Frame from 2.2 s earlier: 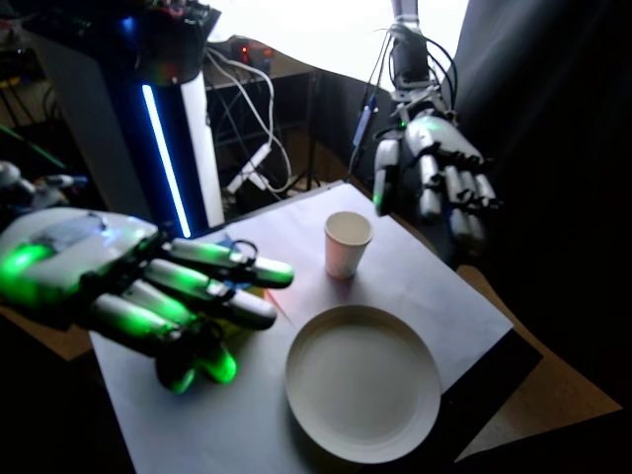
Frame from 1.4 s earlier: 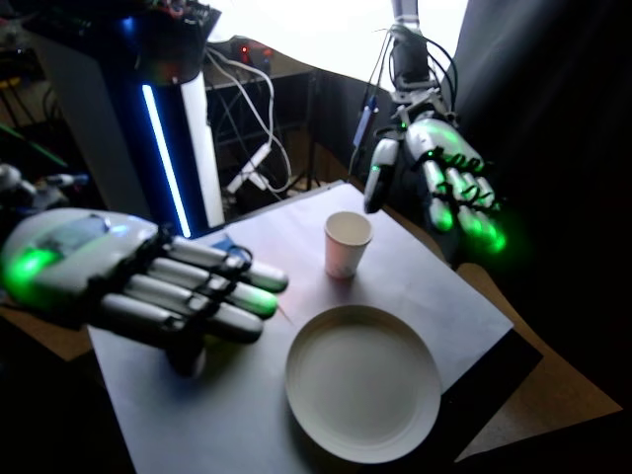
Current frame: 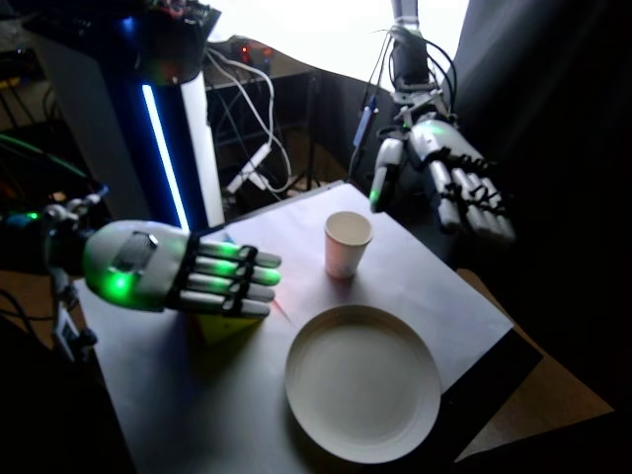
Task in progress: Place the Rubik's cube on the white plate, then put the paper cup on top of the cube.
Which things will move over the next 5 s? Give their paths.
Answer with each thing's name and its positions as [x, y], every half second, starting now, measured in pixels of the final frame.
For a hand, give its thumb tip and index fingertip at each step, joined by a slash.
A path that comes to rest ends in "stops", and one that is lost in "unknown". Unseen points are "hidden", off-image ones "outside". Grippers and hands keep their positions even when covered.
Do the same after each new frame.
Rubik's cube: [221, 299] [219, 298] [222, 297] [214, 351] [213, 353] [213, 353] [213, 353] [213, 353] [213, 354] [213, 359] [210, 366]
left robot hand: [205, 275]/[278, 262] [202, 276]/[259, 276] [205, 272]/[269, 275] [218, 267]/[278, 245] [211, 270]/[285, 237] [196, 288]/[281, 249] [173, 324]/[259, 297] [184, 334]/[272, 317] [197, 337]/[289, 328] [198, 339]/[294, 339] [195, 341]/[292, 351]

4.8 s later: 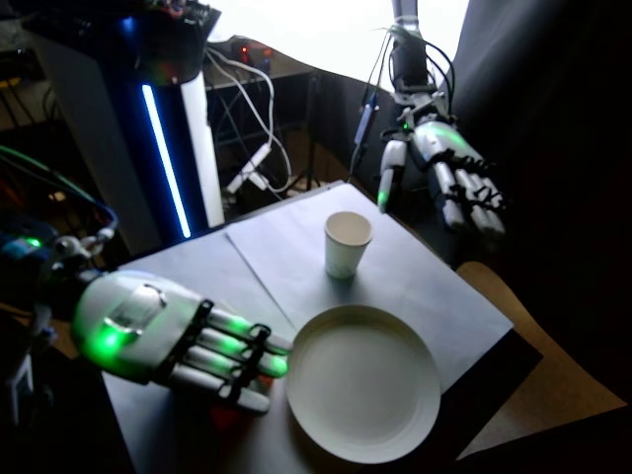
Rubik's cube: [211, 363] [209, 370] [208, 371] [233, 355] [287, 361] [346, 373] [375, 374] [381, 376] stops
left robot hand: [196, 341]/[293, 349] [193, 342]/[290, 355] [193, 342]/[274, 359] [214, 325]/[298, 326] [269, 332]/[352, 335] [331, 346]/[410, 355] [351, 351]/[453, 337] [331, 360]/[436, 331] [242, 318]/[343, 272] [158, 311]/[223, 286] [159, 311]/[227, 288]
right robot hand: [382, 209]/[456, 228] [383, 209]/[462, 226] [384, 210]/[463, 227] [386, 211]/[463, 225] [390, 212]/[468, 222] [395, 213]/[474, 218] [396, 212]/[473, 220] [398, 214]/[473, 221] [393, 203]/[467, 205] [359, 190]/[424, 203] [329, 195]/[386, 222]

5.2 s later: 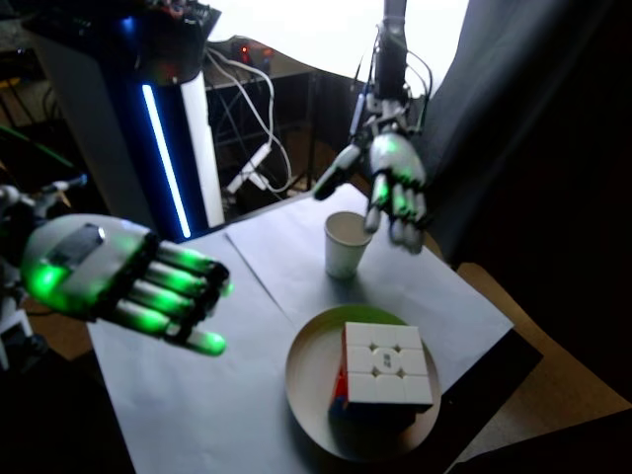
white paper cup: [347, 244] [349, 245] [352, 246] [367, 235] [394, 234] [403, 259] [406, 289] [407, 315] [401, 319] stops
right robot hand: [317, 198]/[370, 230] [326, 206]/[362, 236] [334, 215]/[354, 242] [346, 207]/[364, 232] [365, 215]/[400, 230] [372, 239]/[415, 257] [375, 265]/[424, 292] [375, 288]/[428, 324] [362, 292]/[432, 349] [354, 275]/[453, 344] [351, 258]/[455, 315]

